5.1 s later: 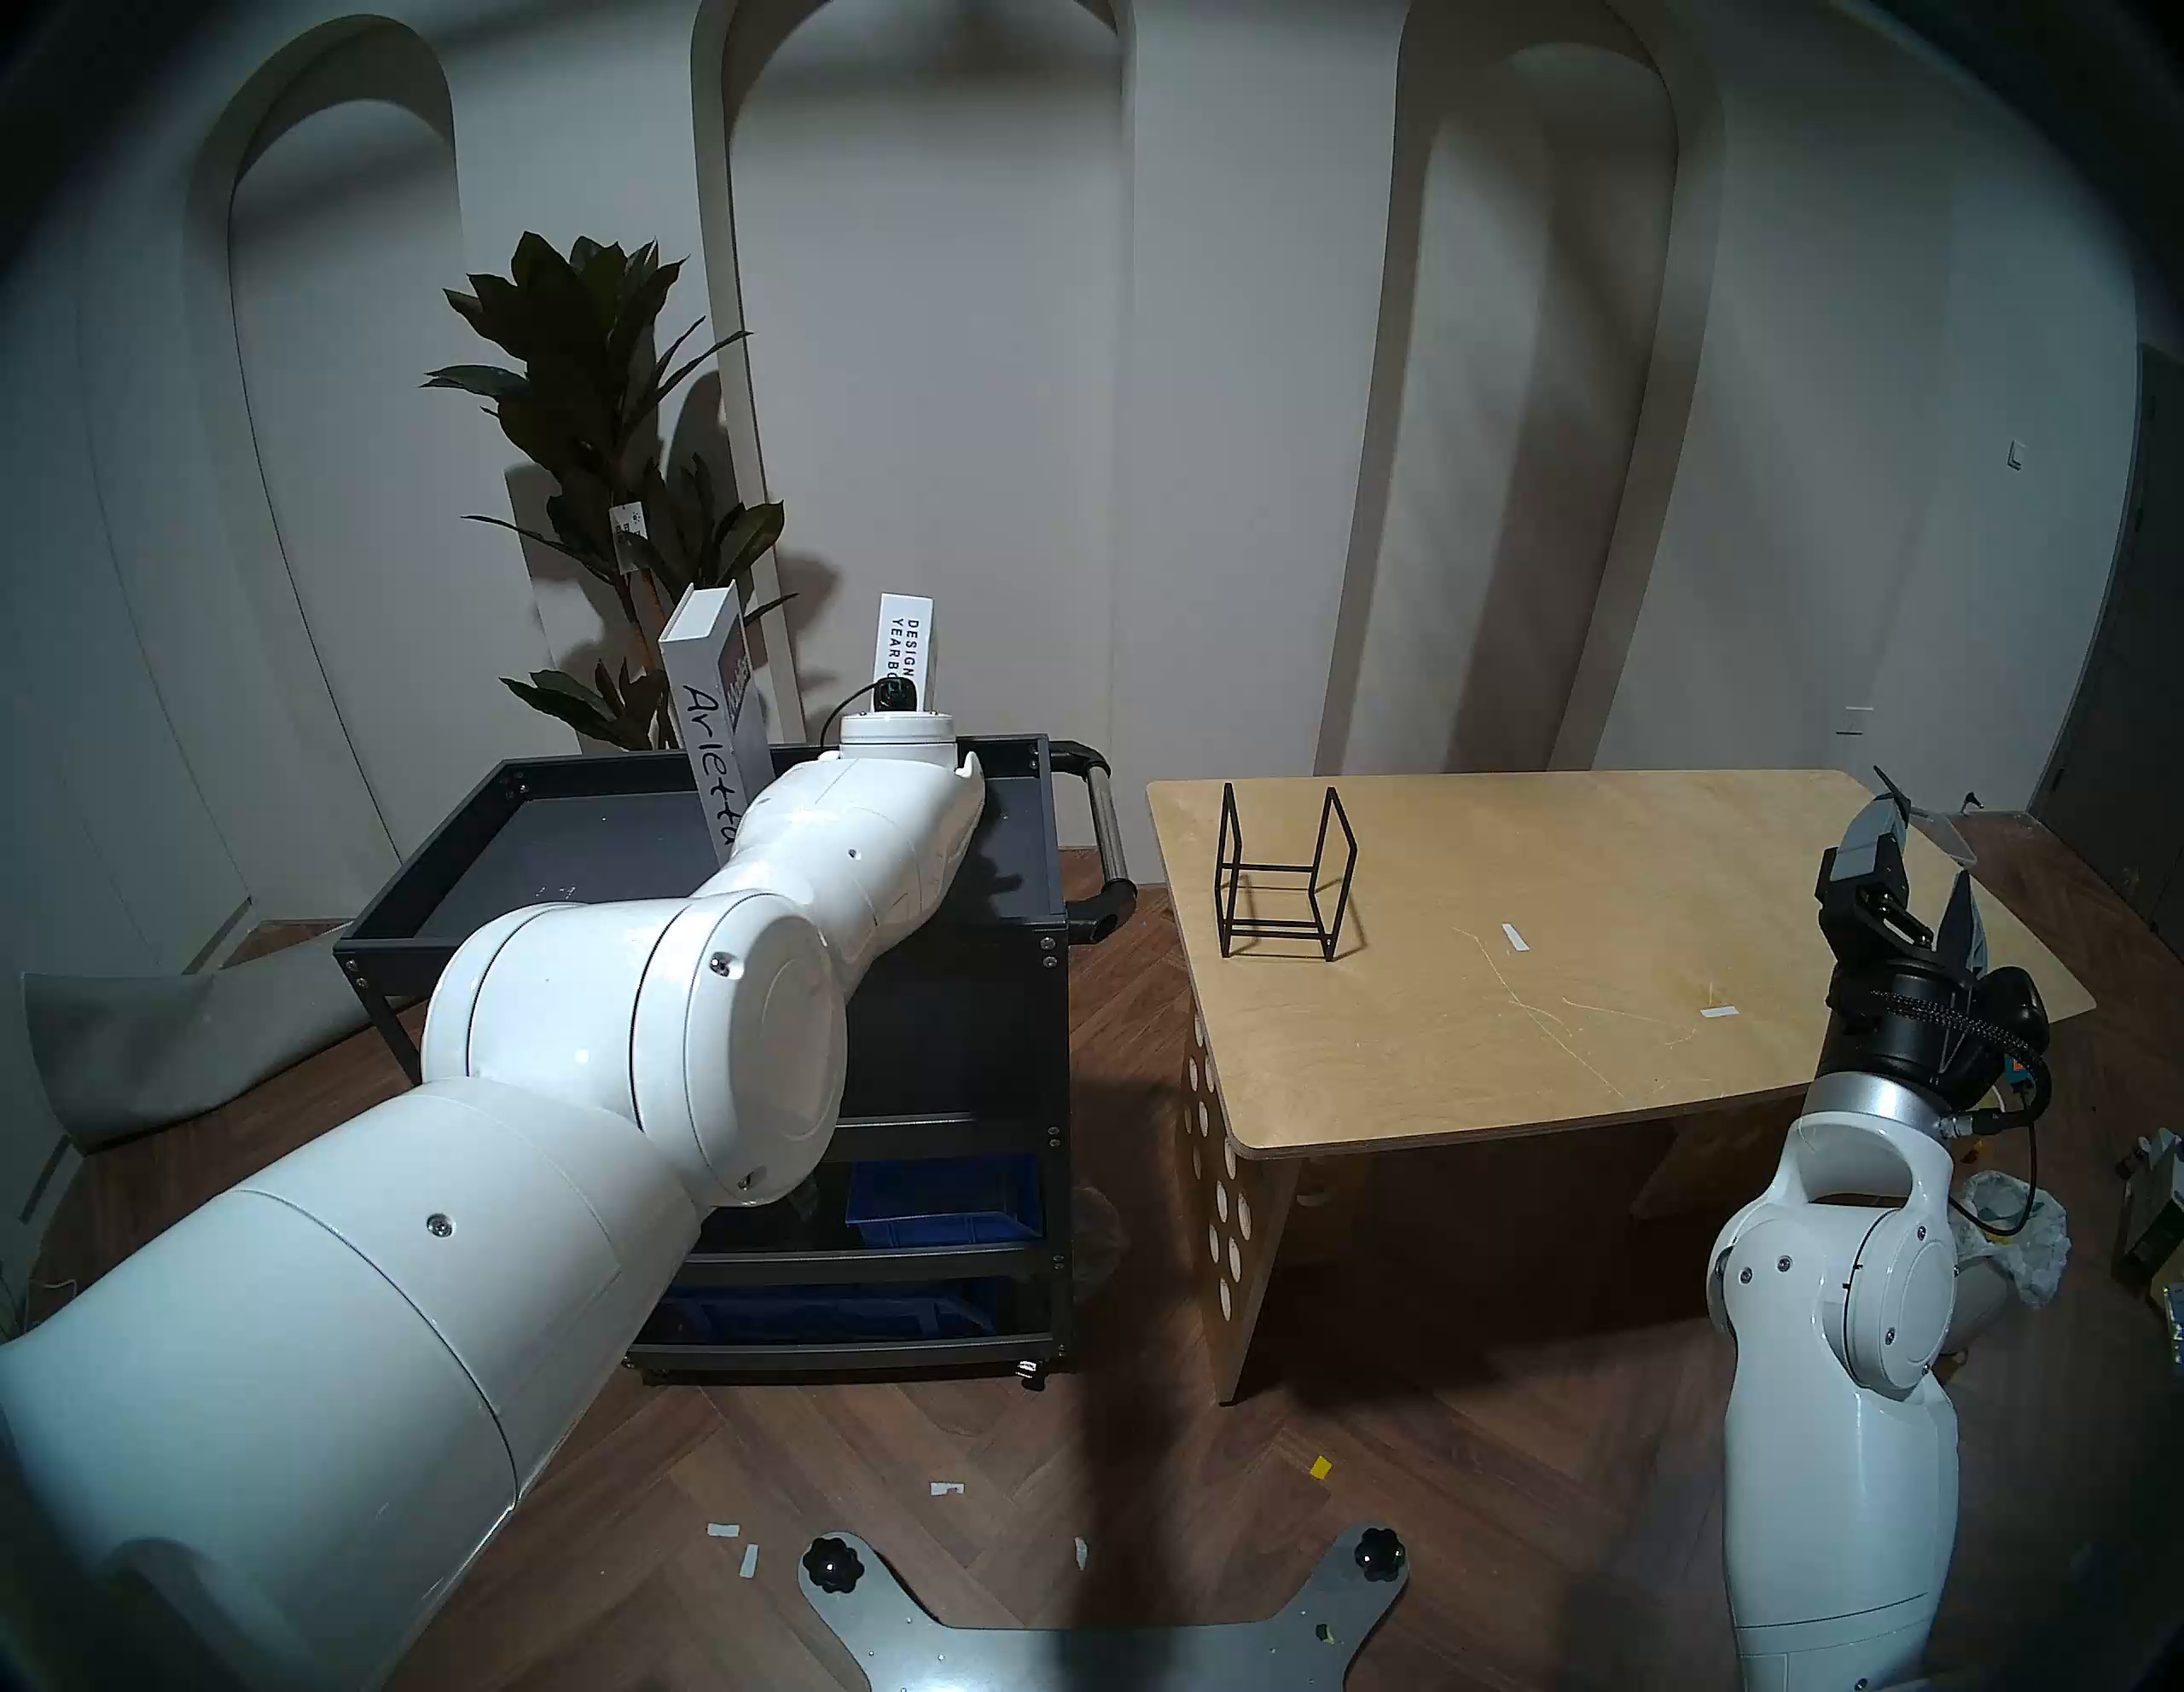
white Design Hotels yearbook: (894, 727) (894, 730) (883, 756) (891, 758) (880, 762) stops
robot's left gripper: (862, 763)/(933, 762) (871, 766)/(923, 766) (859, 788)/(928, 790) (873, 792)/(915, 795) (858, 794)/(917, 799) (837, 793)/(916, 800) (844, 774)/(924, 779) (826, 757)/(907, 763) (829, 719)/(911, 721) (824, 678)/(906, 678) (820, 627)/(905, 629)
robot's right gripper: (1959, 877)/(1900, 795) (1957, 876)/(1898, 794) (1956, 876)/(1900, 794) (1957, 878)/(1904, 795) (1960, 877)/(1909, 794) (1957, 877)/(1907, 796) (1941, 871)/(1888, 791) (1917, 863)/(1862, 786) (1892, 852)/(1834, 777) (1867, 840)/(1806, 767) (1845, 831)/(1779, 761)

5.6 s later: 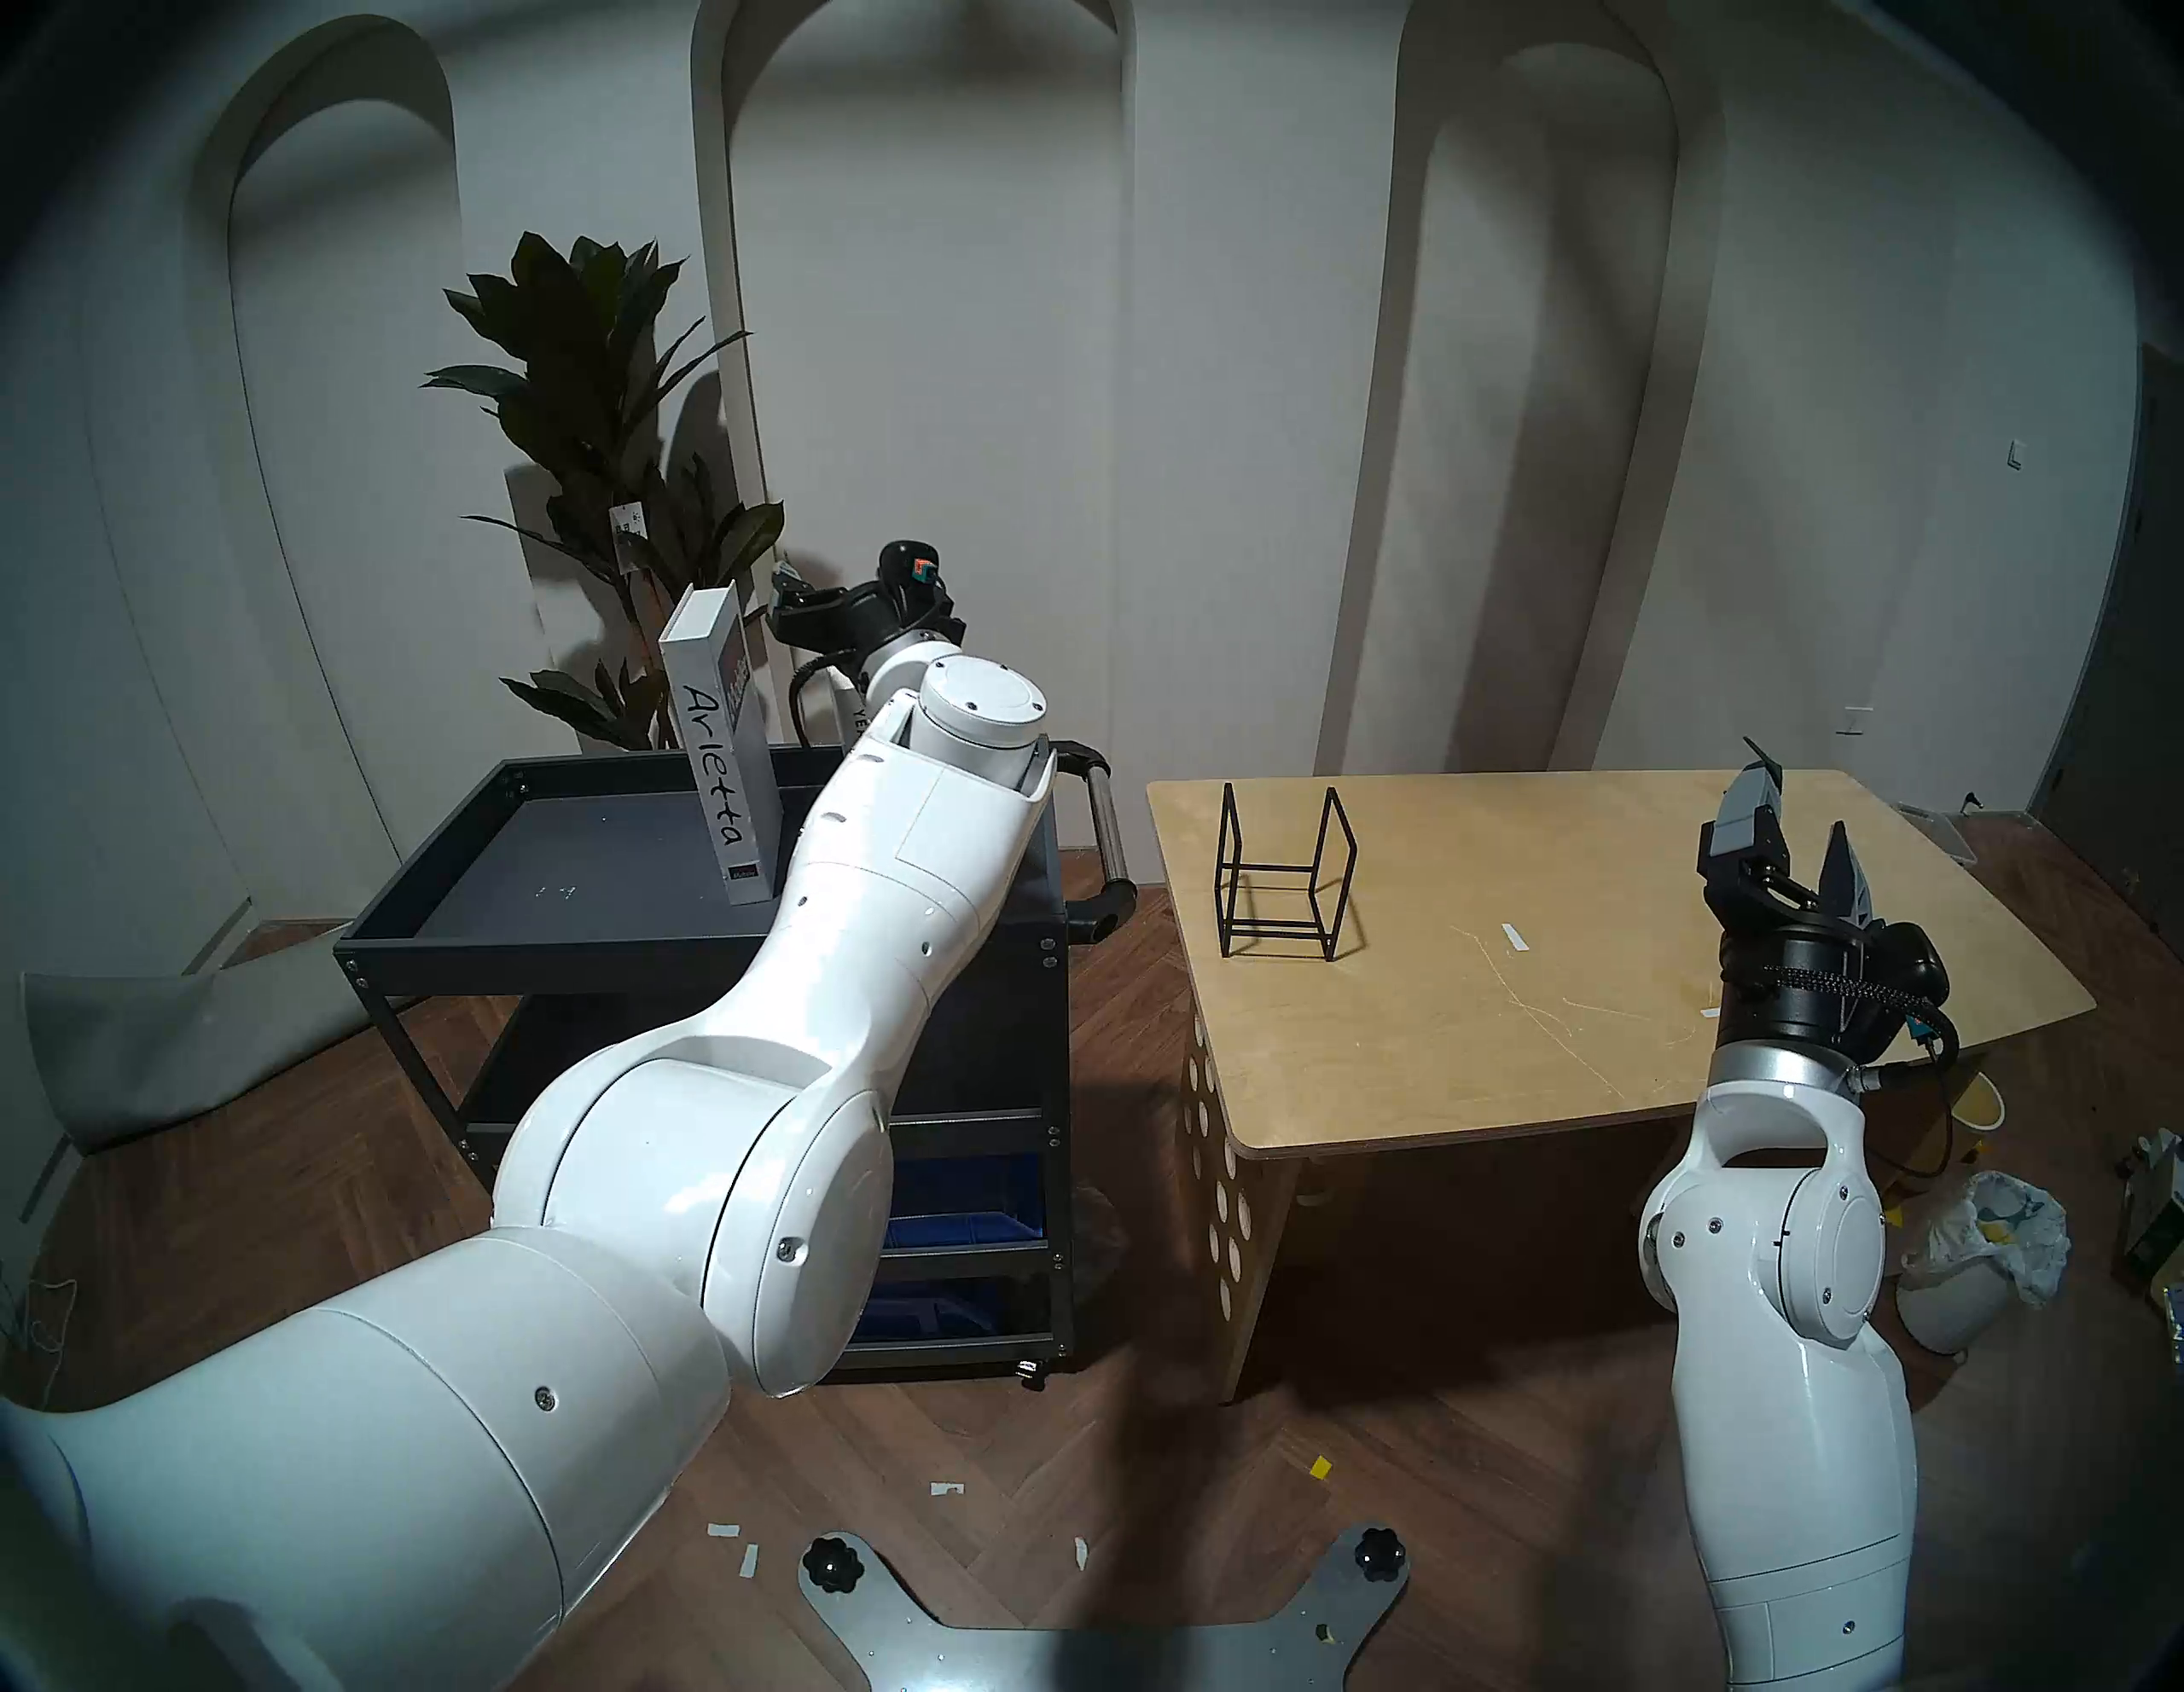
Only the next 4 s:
robot's left gripper: (788, 555)/(878, 563) (598, 503)/(697, 502) (392, 585)/(491, 577) (344, 650)/(444, 651) (337, 675)/(437, 686) (406, 697)/(506, 721) (458, 690)/(557, 723) (490, 743)/(582, 770) (466, 774)/(555, 774)
robot's right gripper: (1833, 828)/(1765, 761) (1809, 818)/(1734, 757) (1783, 791)/(1698, 740) (1690, 773)/(1592, 743) (1605, 766)/(1504, 751) (1518, 766)/(1418, 764) (1449, 765)/(1352, 774) (1409, 759)/(1314, 776) (1364, 744)/(1273, 765)

